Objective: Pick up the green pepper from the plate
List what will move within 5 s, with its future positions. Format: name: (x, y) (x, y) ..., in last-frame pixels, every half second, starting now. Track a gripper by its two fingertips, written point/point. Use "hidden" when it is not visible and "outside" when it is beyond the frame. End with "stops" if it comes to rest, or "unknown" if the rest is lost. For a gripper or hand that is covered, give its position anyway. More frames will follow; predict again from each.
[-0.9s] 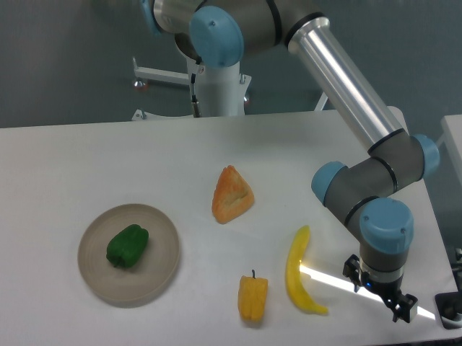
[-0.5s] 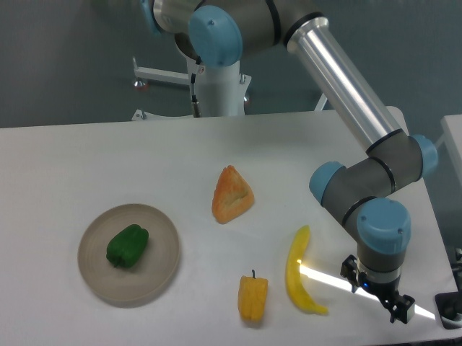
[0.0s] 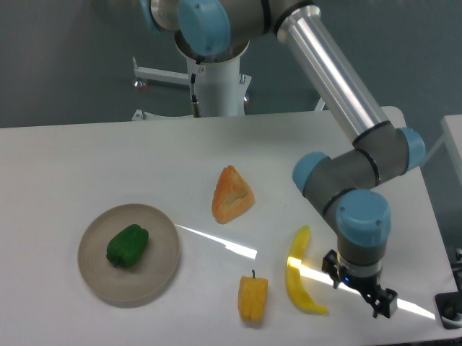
green bell pepper: (128, 247) (128, 247) (128, 247) (128, 247) (128, 247) (128, 247) (128, 247) (126, 247) (131, 247) (201, 244) (256, 236)
gripper: (376, 309)/(337, 282) (315, 288)/(274, 268) (232, 259)/(191, 244) (181, 248)/(142, 232) (161, 244)/(125, 227) (154, 243)/(119, 225) (147, 248)/(113, 230) (135, 245)/(122, 238) (134, 243)/(124, 238) (217, 239)/(205, 233) (298, 224)/(287, 217)

